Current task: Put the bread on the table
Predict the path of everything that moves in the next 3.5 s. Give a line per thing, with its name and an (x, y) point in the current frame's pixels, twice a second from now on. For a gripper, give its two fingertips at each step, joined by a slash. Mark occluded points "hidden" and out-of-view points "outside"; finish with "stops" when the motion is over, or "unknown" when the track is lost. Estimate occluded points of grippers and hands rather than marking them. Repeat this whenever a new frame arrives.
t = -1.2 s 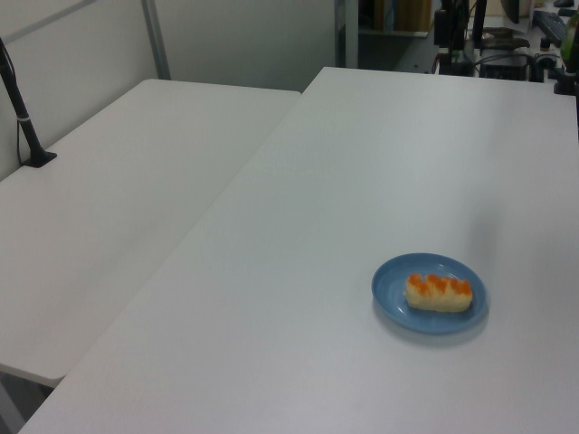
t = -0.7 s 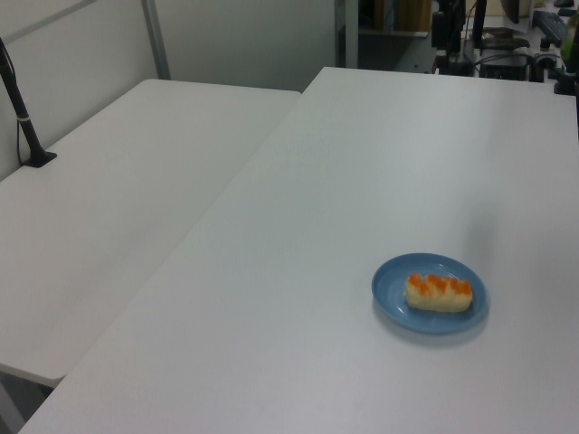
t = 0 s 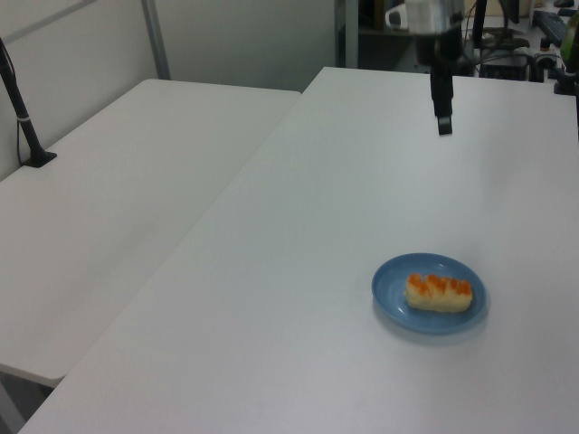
bread roll with orange top: (439, 294) (439, 294) (439, 293) (425, 273) (396, 213) (368, 179) (356, 201) (355, 199)
gripper: (445, 113)/(445, 134) (442, 197)/(447, 226) (438, 268)/(441, 305) (431, 287)/(431, 300) (388, 195)/(386, 202) (366, 179)/(362, 187) (361, 184)/(350, 208) (390, 120)/(375, 143)

